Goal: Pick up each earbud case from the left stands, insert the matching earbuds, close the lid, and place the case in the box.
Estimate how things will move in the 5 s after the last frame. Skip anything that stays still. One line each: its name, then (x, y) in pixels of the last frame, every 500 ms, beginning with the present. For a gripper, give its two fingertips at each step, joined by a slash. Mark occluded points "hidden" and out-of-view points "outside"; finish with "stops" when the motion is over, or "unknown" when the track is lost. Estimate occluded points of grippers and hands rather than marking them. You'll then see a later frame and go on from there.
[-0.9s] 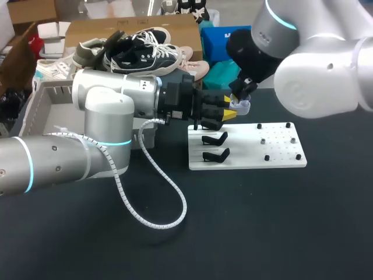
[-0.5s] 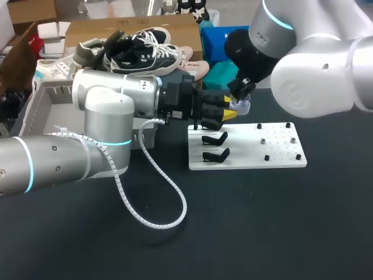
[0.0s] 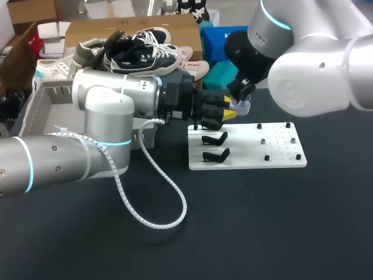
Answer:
lavender earbud case: (240, 105) (240, 105) (240, 105) (240, 105) (240, 104) (240, 105) (240, 106) (240, 107) (220, 96) (158, 101) (121, 108)
robot's left gripper: (236, 105)/(236, 113) (236, 105)/(236, 113) (236, 105)/(236, 113) (236, 105)/(236, 113) (236, 105)/(236, 113) (236, 105)/(236, 113) (236, 105)/(236, 113) (236, 105)/(236, 113) (215, 94)/(215, 102) (153, 95)/(154, 103) (107, 110)/(110, 116)
robot's right gripper: (236, 100)/(240, 98) (235, 102)/(239, 99) (234, 101)/(240, 97) (238, 90)/(245, 86) (237, 83)/(246, 79) (239, 87)/(248, 84) (241, 93)/(250, 90) (245, 91)/(254, 89) (258, 91)/(268, 90) (255, 96)/(265, 96) (249, 101)/(259, 100)

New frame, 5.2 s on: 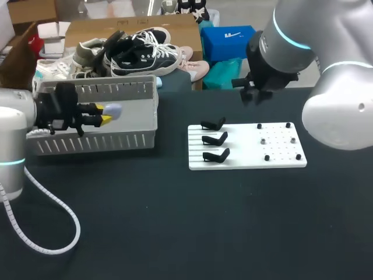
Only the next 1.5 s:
lavender earbud case: (112, 111) (117, 114) (119, 124) (120, 127)
robot's left gripper: (106, 112)/(110, 118) (111, 108)/(114, 114) (110, 100)/(117, 116) (126, 93)/(133, 117)
robot's right gripper: (247, 103)/(256, 102) (245, 105)/(254, 104) (245, 104)/(254, 103) (256, 95)/(266, 95)

